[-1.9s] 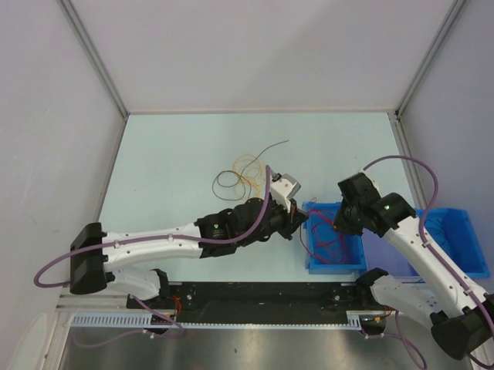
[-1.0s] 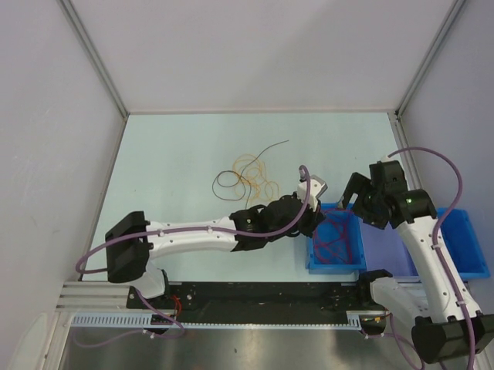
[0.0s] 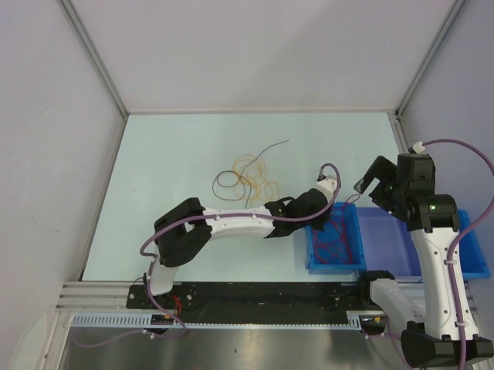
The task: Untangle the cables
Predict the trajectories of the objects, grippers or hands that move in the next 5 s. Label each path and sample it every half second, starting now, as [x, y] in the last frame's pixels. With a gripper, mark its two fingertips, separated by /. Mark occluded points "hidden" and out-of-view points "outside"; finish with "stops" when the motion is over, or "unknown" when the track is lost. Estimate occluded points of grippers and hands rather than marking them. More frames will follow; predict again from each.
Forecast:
dark brown cable: [249, 183] [249, 183] [249, 183] [249, 183] [249, 183] [249, 183] [255, 189] [267, 203] stops
yellow cable: [255, 179] [255, 179] [255, 179] [255, 179] [255, 179] [259, 173] [272, 159] [277, 151] [267, 140] [258, 131] [256, 133]
yellow cable: [259, 190] [259, 190] [259, 190] [259, 190] [259, 190] [261, 192] [268, 197] stops
robot's left gripper: [329, 217]/[329, 217] [320, 209]/[331, 216] [298, 190]/[320, 200] [253, 177]/[274, 180] [251, 174]/[267, 176] [266, 167]/[266, 167] [273, 108]/[273, 108] [270, 121]/[270, 121] [257, 92]/[257, 92] [247, 81]/[247, 81] [245, 82]/[245, 82]
robot's right gripper: [357, 186]/[383, 203] [355, 184]/[380, 200] [350, 179]/[374, 196] [339, 174]/[362, 188] [334, 172]/[358, 185] [334, 172]/[357, 185] [322, 169]/[340, 173] [326, 177]/[339, 172] [270, 190]/[286, 185] [261, 174]/[278, 170] [258, 169]/[260, 168]

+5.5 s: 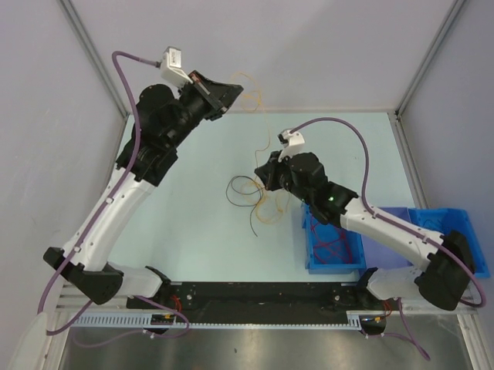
yellow cable: [254, 134] [278, 134] [306, 156] [350, 161] [381, 184] [400, 199] [413, 200] [406, 204] [408, 218] [395, 234] [388, 239]
robot's left gripper: [240, 87]/[240, 87] [246, 136]/[246, 136] [281, 159]/[281, 159] [339, 160]/[339, 160] [374, 197]/[374, 197] [382, 214]/[392, 218] [378, 214]/[398, 224] [356, 195]/[378, 212] [305, 187]/[329, 205] [263, 185]/[288, 199] [255, 187]/[280, 200]
robot's right gripper: [257, 169]/[257, 169] [300, 104]/[300, 104] [320, 110]/[320, 110] [376, 120]/[376, 120] [414, 138]/[414, 138] [436, 151]/[436, 151] [445, 156]/[445, 156] [447, 161]/[447, 161] [442, 173]/[442, 173] [404, 188]/[404, 188] [393, 196]/[393, 196]

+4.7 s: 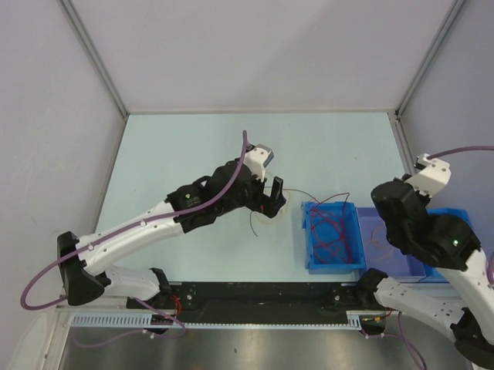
robot's left gripper: [259, 186]/[284, 200] [253, 186]/[277, 200] [252, 187]/[276, 201] [252, 190]/[276, 203] [249, 190]/[275, 202] [243, 190]/[270, 199] [238, 196]/[263, 201] [235, 200]/[255, 199] [241, 205]/[256, 203] [245, 202]/[258, 201] [253, 198]/[253, 198]
robot's right gripper: [395, 191]/[395, 191] [401, 199]/[401, 199] [394, 209]/[394, 209] [390, 234]/[390, 234] [382, 219]/[384, 223] [375, 196]/[391, 214] [357, 188]/[374, 203] [352, 186]/[370, 199] stops

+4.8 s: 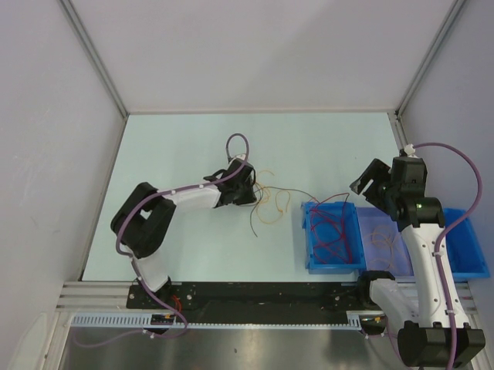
yellow cable: [272, 197] [272, 197] [272, 197] [272, 197] [272, 197] [272, 197] [272, 198] [273, 165] [268, 145] [262, 169] [270, 149]
robot's left gripper: [252, 199]/[255, 199] [253, 194]/[253, 194] [242, 190]/[259, 185] [245, 201]/[258, 197] [250, 200]/[260, 197] [252, 199]/[258, 198] [255, 195]/[255, 195] [258, 156]/[258, 156] [246, 129]/[246, 129] [251, 168]/[251, 168] [255, 137]/[255, 137]
robot's right gripper: [353, 185]/[371, 198] [353, 185]/[372, 197] [352, 185]/[371, 197] [353, 186]/[372, 198] [353, 186]/[372, 198] [353, 186]/[372, 198] [353, 186]/[372, 198] [345, 181]/[363, 191] [338, 179]/[356, 184] [324, 183]/[340, 186] [289, 200]/[307, 197]

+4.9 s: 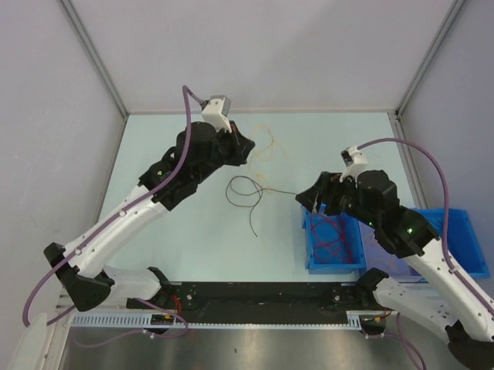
yellow cable: [267, 156] [277, 130] [286, 106] [294, 122] [303, 127] [298, 154] [298, 137] [304, 143] [296, 166] [323, 163] [361, 180]
robot's left gripper: [254, 143]/[254, 143] [259, 132]/[259, 132] [270, 67]/[270, 67] [272, 66]/[272, 66] [280, 98]/[280, 98] [277, 100]/[277, 100] [276, 103]/[276, 103] [268, 105]/[268, 105] [242, 137]/[242, 137] [283, 174]/[283, 174] [329, 192]/[329, 192]
robot's right gripper: [297, 196]/[314, 195] [282, 193]/[302, 190] [295, 182]/[315, 180] [296, 182]/[317, 178] [298, 179]/[318, 172] [285, 170]/[306, 162] [279, 156]/[279, 156] [299, 154]/[299, 154] [346, 145]/[346, 145] [363, 138]/[363, 138] [401, 132]/[401, 132]

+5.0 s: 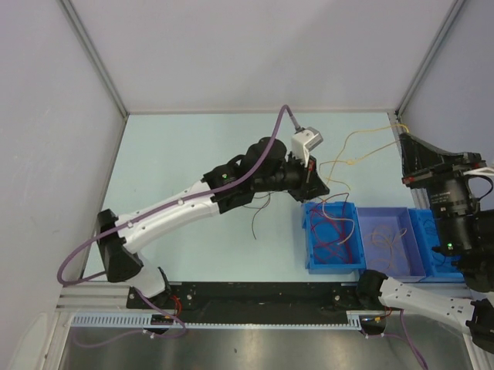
yellow cable: [360, 180] [401, 189] [422, 197] [427, 191] [420, 191] [406, 202] [391, 213] [385, 213] [382, 225] [382, 234] [384, 233]
robot's left gripper: [330, 192]/[330, 192] [376, 204]/[376, 204] [391, 240]/[391, 240] [372, 224]/[390, 241] [333, 207]/[355, 224] [299, 203]/[322, 219] [292, 201]/[315, 216] [288, 199]/[312, 214] [277, 200]/[301, 215] [257, 203]/[282, 216] [253, 200]/[278, 212]
robot's right gripper: [401, 132]/[401, 132] [442, 142]/[442, 142] [476, 142]/[476, 142] [477, 144]/[477, 144] [470, 150]/[470, 150] [451, 164]/[451, 164] [411, 155]/[411, 155] [432, 163]/[432, 163] [414, 195]/[414, 195] [399, 210]/[399, 210] [398, 214]/[398, 214]

